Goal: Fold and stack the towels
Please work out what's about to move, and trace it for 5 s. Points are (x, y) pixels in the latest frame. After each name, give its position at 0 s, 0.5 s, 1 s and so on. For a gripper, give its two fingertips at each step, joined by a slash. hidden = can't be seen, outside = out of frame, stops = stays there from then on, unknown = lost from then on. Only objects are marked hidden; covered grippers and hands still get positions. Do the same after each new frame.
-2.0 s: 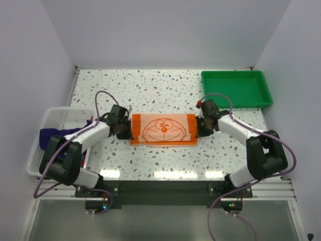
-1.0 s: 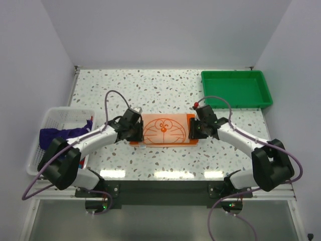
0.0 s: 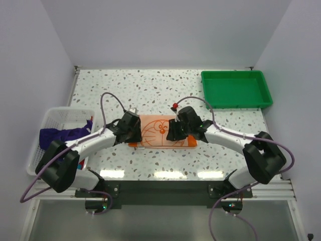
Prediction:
orange cartoon towel: (164, 132) (165, 132) (164, 132) (162, 132) (157, 131) (153, 132) (152, 131) (152, 131) (150, 130) stops
robot's left gripper: (135, 139)/(142, 139) (136, 140)/(141, 139) (135, 140)/(140, 139) (132, 139)/(137, 138) (123, 137)/(133, 135) (145, 123)/(161, 127) (179, 143)/(186, 152) (180, 144)/(185, 152) (179, 145)/(179, 145) (176, 140)/(176, 140) (176, 140)/(176, 140)
robot's right gripper: (167, 138)/(170, 137) (176, 142)/(179, 141) (188, 145)/(191, 145) (188, 125)/(191, 125) (187, 123)/(194, 123) (206, 129)/(222, 133) (204, 130)/(219, 135) (203, 131)/(217, 136) (201, 128)/(215, 133) (183, 130)/(194, 138) (168, 127)/(175, 136)

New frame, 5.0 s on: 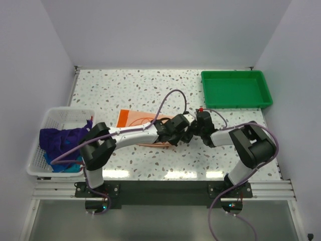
orange cartoon towel: (148, 129) (148, 130) (154, 122) (182, 93) (200, 90) (218, 89) (229, 88) (234, 89) stops
robot's left gripper: (176, 140)/(176, 140) (174, 139)/(179, 142) (149, 114)/(165, 118) (117, 115)/(134, 116) (111, 121)/(128, 122) (113, 123)/(129, 123) (113, 123)/(130, 124) (114, 123)/(130, 124) (114, 123)/(130, 124) (111, 109)/(128, 108) (60, 125)/(75, 113)
robot's right gripper: (167, 127)/(174, 136) (171, 133)/(171, 133) (177, 115)/(177, 115) (202, 81)/(202, 81) (236, 82)/(236, 82) (240, 85)/(240, 85) (249, 84)/(249, 84) (254, 83)/(254, 83) (251, 87)/(262, 84) (215, 77)/(233, 76) (172, 120)/(186, 114)

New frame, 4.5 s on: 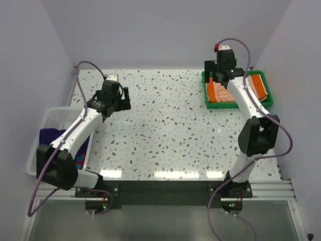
purple towel: (65, 143) (65, 142) (66, 141) (71, 134) (95, 113) (134, 121) (145, 138) (143, 139) (141, 141) (139, 141) (138, 141)
blue towel: (63, 157) (63, 157) (63, 157) (67, 150) (83, 129) (108, 125) (118, 129) (120, 129) (122, 129) (120, 126) (99, 116)
robot's left gripper: (109, 106)/(127, 105) (57, 128)/(72, 116) (56, 149)/(64, 139) (55, 124)/(55, 124) (104, 73)/(104, 73) (160, 94)/(160, 94) (149, 115)/(165, 120) (141, 124)/(153, 126) (146, 127)/(146, 127) (141, 110)/(141, 110) (103, 84)/(103, 84)
robot's right gripper: (210, 79)/(227, 77) (171, 122)/(186, 116) (170, 127)/(184, 120) (171, 127)/(185, 120) (175, 120)/(190, 113) (193, 105)/(212, 102) (187, 119)/(204, 114) (181, 133)/(196, 128) (178, 139)/(193, 133) (173, 139)/(186, 135) (170, 140)/(182, 137)

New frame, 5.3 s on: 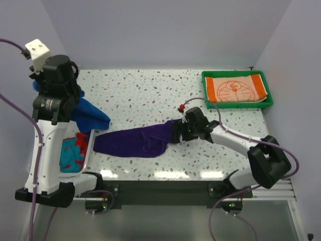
purple towel: (138, 141) (138, 141) (138, 141) (138, 141) (138, 141) (138, 141) (138, 141) (139, 141) (144, 122) (156, 69) (162, 80)
blue towel: (75, 106) (48, 122) (71, 136) stops
robot's left gripper: (42, 78)/(42, 78) (29, 94)/(30, 94) (77, 106)/(95, 100) (134, 135)/(145, 135) (142, 140)/(150, 140) (143, 140)/(147, 140) (147, 138)/(147, 138) (147, 140)/(148, 140) (145, 124)/(145, 124) (132, 32)/(132, 32) (129, 62)/(129, 62)
robot's right gripper: (171, 140)/(183, 137) (171, 140)/(183, 137) (171, 134)/(182, 130) (177, 128)/(186, 127) (178, 134)/(185, 132) (177, 134)/(184, 133) (176, 134)/(183, 134) (175, 135)/(181, 135) (182, 125)/(182, 125) (198, 43)/(198, 43) (198, 76)/(198, 76)

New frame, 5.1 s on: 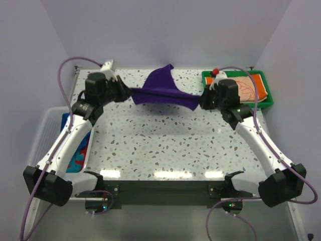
purple towel: (164, 90) (165, 126) (165, 126) (165, 126) (167, 132) (170, 138) (170, 138) (170, 138) (170, 138) (170, 141) (171, 147)
robot's left gripper: (133, 90)/(133, 90) (141, 159)/(144, 159) (134, 145)/(143, 144) (145, 138)/(150, 138) (147, 148)/(153, 148) (142, 136)/(153, 136) (143, 103)/(153, 104) (150, 98)/(157, 98) (156, 101)/(156, 101) (169, 102)/(169, 102) (173, 124)/(180, 128)
robot's right gripper: (198, 99)/(198, 99) (197, 152)/(205, 153) (186, 148)/(190, 147) (182, 150)/(186, 150) (191, 162)/(196, 162) (183, 138)/(191, 136) (178, 129)/(189, 127) (181, 136)/(191, 134) (181, 137)/(192, 135) (192, 131)/(204, 131) (205, 131)/(217, 133)

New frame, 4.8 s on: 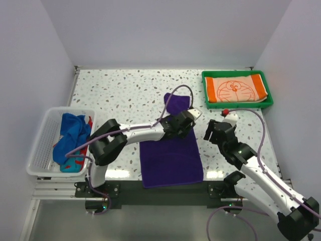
robot's left gripper: (180, 127)/(185, 131) (153, 123)/(161, 125) (148, 136)/(154, 137) (146, 139)/(152, 139) (144, 141)/(150, 142) (141, 144)/(146, 144) (133, 149)/(142, 150) (139, 139)/(151, 142) (137, 143)/(149, 145) (130, 150)/(143, 153) (130, 149)/(143, 152)
robot's right gripper: (206, 131)/(218, 133) (188, 119)/(197, 117) (166, 107)/(172, 104) (164, 109)/(167, 107) (176, 101)/(176, 101) (203, 128)/(203, 128) (204, 120)/(210, 121) (189, 119)/(195, 119) (211, 127)/(216, 128) (197, 118)/(202, 118) (192, 121)/(196, 120)

